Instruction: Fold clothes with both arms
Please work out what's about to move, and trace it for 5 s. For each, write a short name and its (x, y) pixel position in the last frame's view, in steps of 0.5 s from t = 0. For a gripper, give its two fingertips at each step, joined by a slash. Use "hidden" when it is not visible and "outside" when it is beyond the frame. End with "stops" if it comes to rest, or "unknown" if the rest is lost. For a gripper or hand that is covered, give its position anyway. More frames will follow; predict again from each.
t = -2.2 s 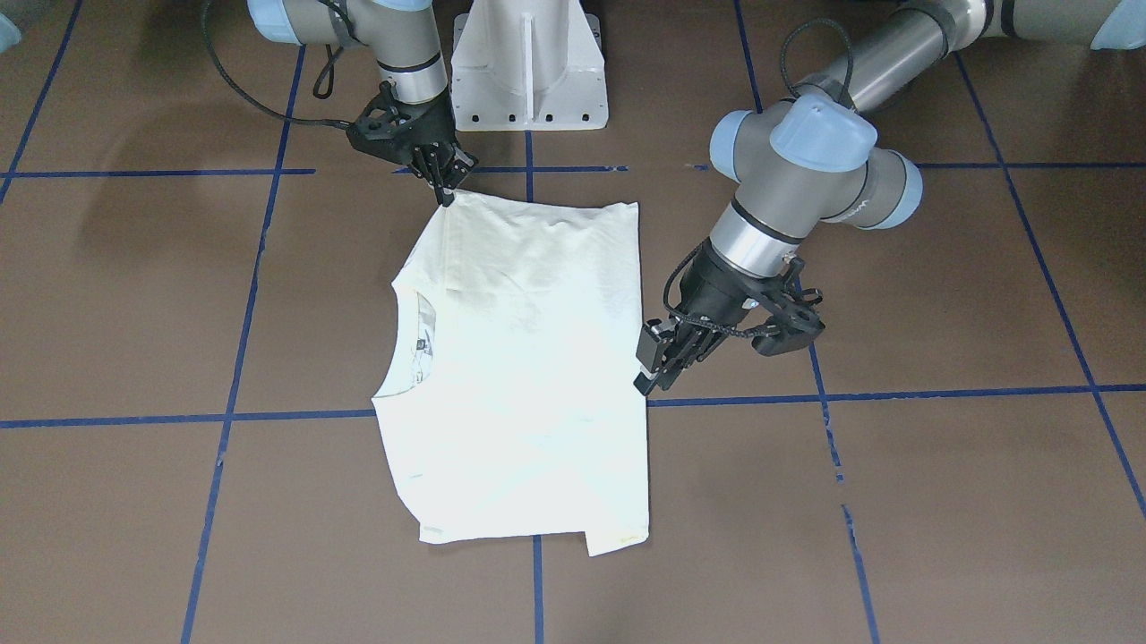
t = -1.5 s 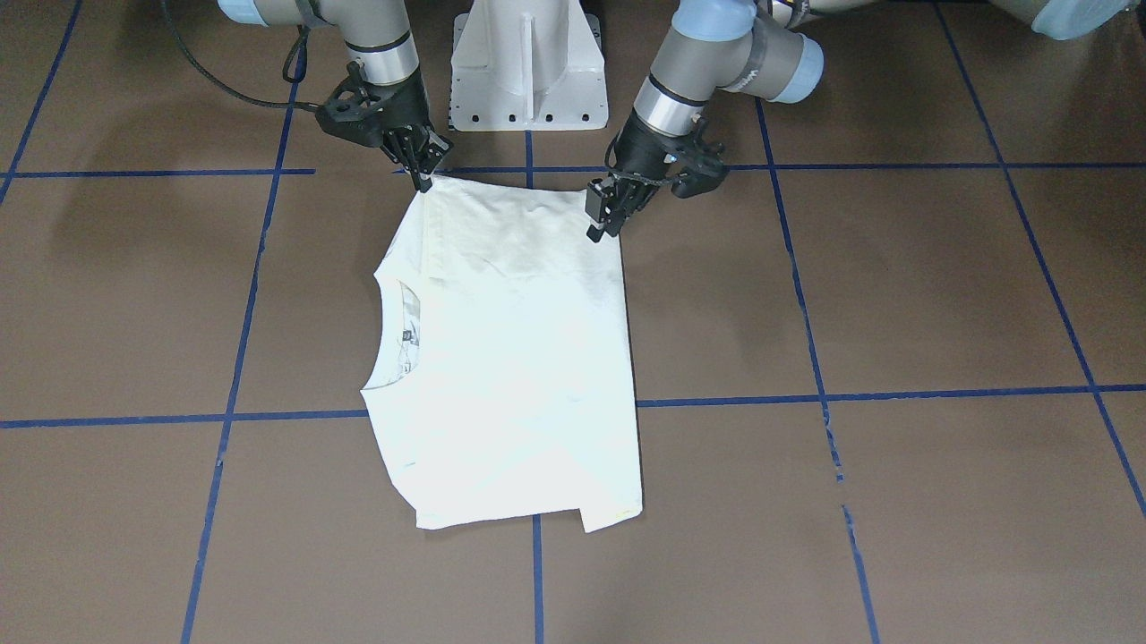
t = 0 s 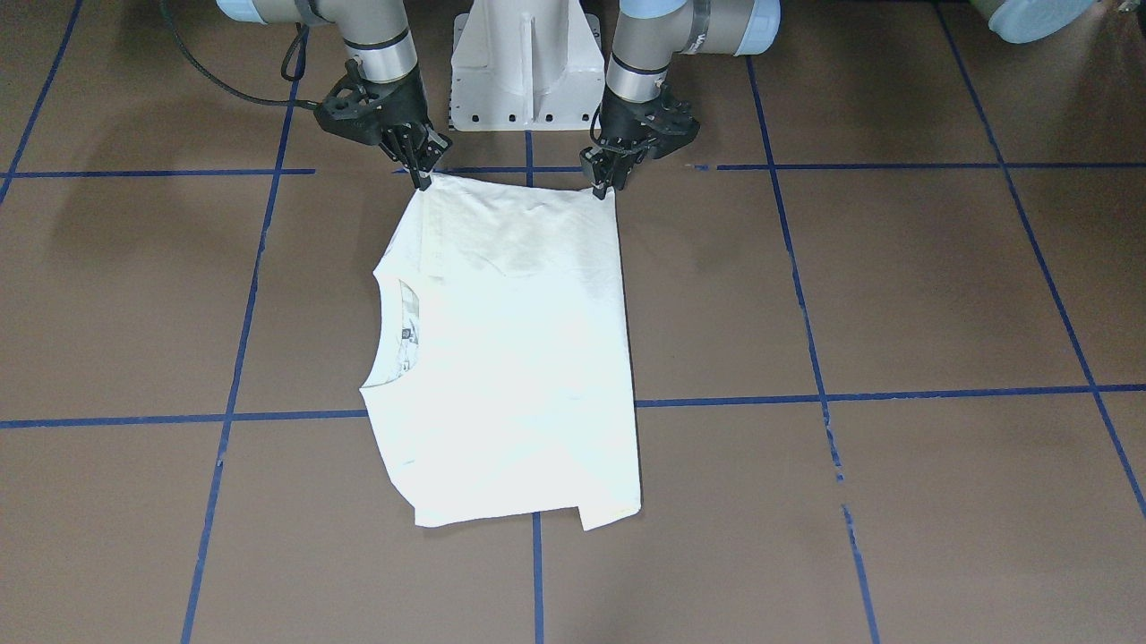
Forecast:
white T-shirt: (508, 352) (508, 352) (509, 342) (510, 311) (512, 281) (513, 300) (515, 326) (517, 345) (521, 352) stops
robot's left gripper: (615, 191)/(598, 199) (615, 191)/(599, 199) (607, 194)/(607, 195) (602, 161)/(602, 162) (596, 100)/(596, 100) (610, 136)/(609, 136) (624, 261)/(624, 261) (633, 335)/(632, 335) (639, 383)/(639, 383) (655, 361)/(653, 361) (671, 347)/(671, 347)
robot's right gripper: (426, 190)/(425, 190) (426, 190)/(425, 190) (426, 190)/(425, 190) (429, 182)/(428, 182) (424, 132)/(423, 132) (419, 162)/(418, 162) (400, 283)/(399, 283) (417, 358)/(416, 357) (421, 387)/(420, 387) stops

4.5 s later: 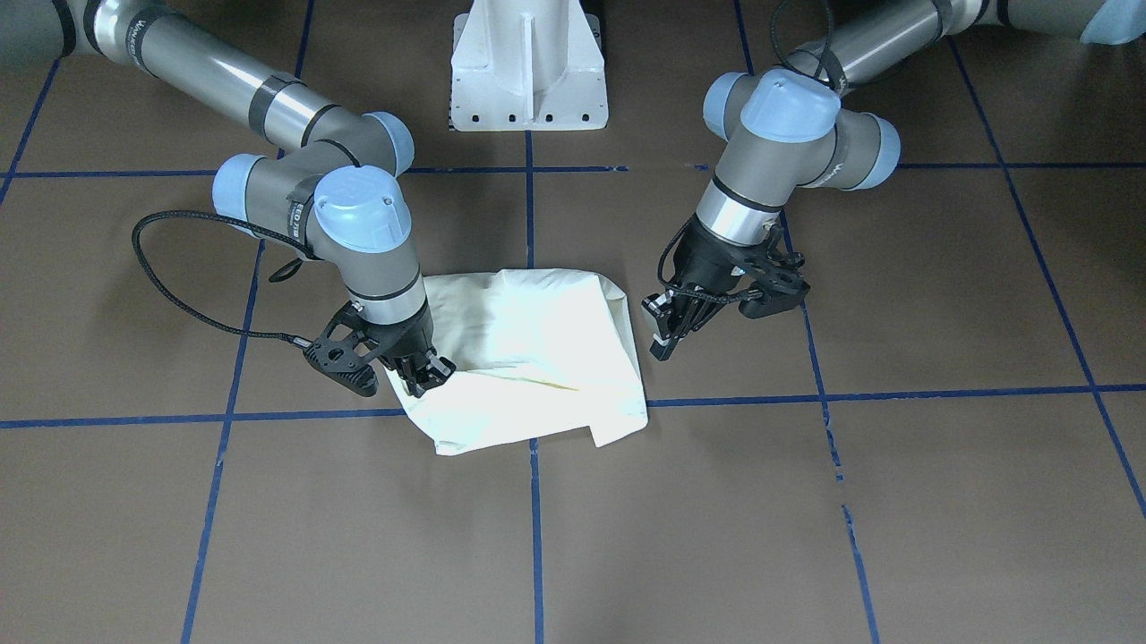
robot's left gripper: (658, 359)/(656, 359) (670, 347)/(669, 347) (627, 333)/(627, 333) (588, 307)/(587, 307) (599, 239)/(598, 239) (596, 210)/(596, 210) (581, 267)/(580, 266) (596, 316)/(595, 316) (642, 367)/(641, 367) (705, 396)/(705, 396) (904, 425)/(903, 425)
robot's right gripper: (421, 394)/(420, 394) (421, 395)/(420, 394) (422, 395)/(421, 394) (423, 395)/(422, 394) (423, 394)/(422, 394) (422, 398)/(417, 395) (381, 406)/(341, 385) (341, 375)/(286, 349) (339, 353)/(283, 331) (302, 361)/(241, 342) (52, 401)/outside

